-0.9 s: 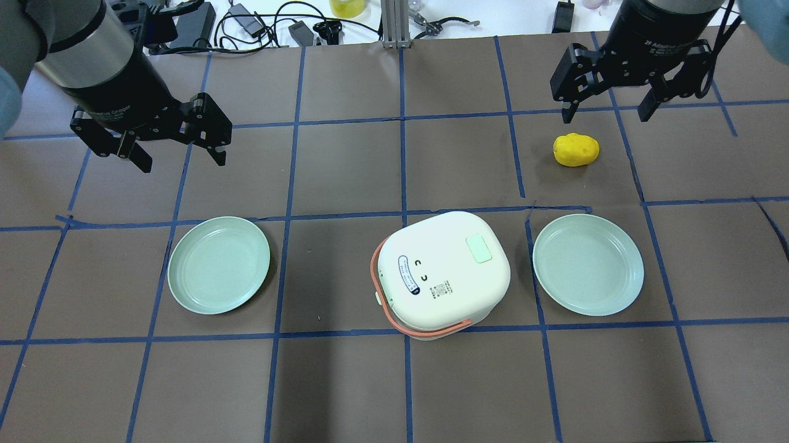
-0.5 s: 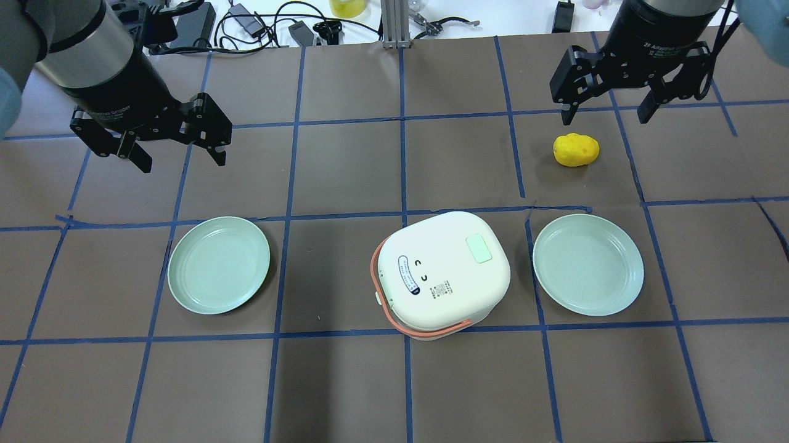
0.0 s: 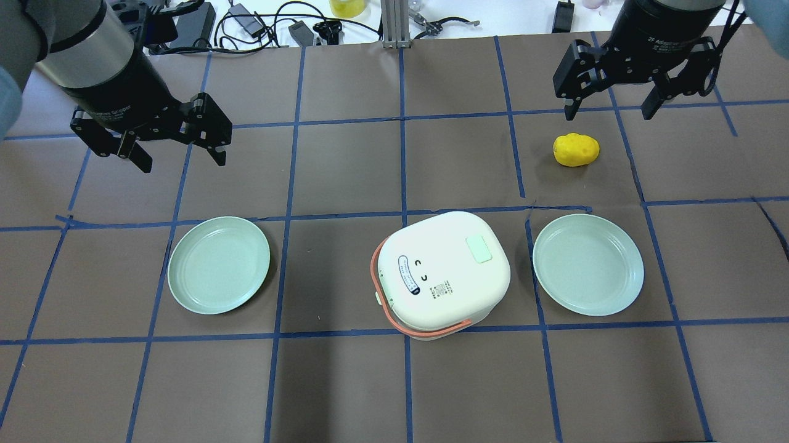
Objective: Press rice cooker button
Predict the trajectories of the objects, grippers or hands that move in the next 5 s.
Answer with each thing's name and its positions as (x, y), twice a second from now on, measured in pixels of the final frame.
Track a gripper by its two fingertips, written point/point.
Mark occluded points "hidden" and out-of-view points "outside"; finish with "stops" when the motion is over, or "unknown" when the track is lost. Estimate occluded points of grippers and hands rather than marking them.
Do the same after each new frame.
robot's right gripper: (571, 114)/(643, 113) (572, 117)/(645, 117) (571, 120)/(643, 120) (570, 124)/(642, 124) (565, 133)/(633, 133) (535, 171)/(572, 168) (512, 208)/(519, 208) (494, 227)/(494, 227) (484, 233)/(485, 233) stops

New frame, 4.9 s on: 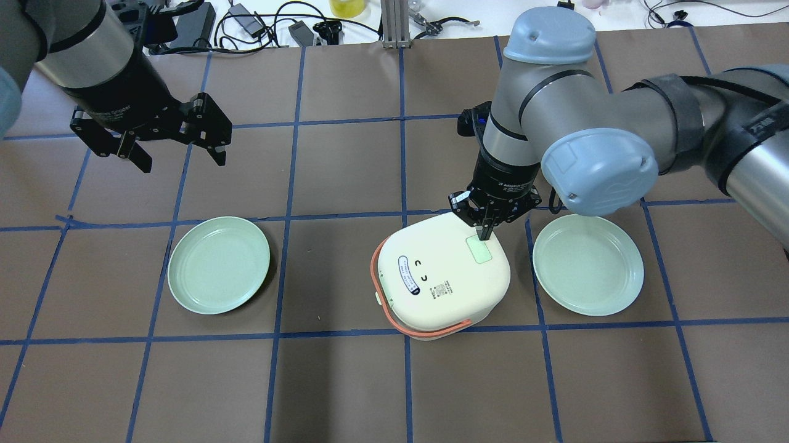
robot's right gripper: (482, 236)/(483, 236) (477, 233)/(478, 233) (480, 230)/(481, 230) (482, 241)/(482, 241) (481, 244)/(482, 244) (481, 247)/(481, 247) (483, 230)/(484, 230) (476, 166)/(512, 167) (515, 118)/(584, 124) (555, 104)/(626, 99) (566, 107)/(636, 103)

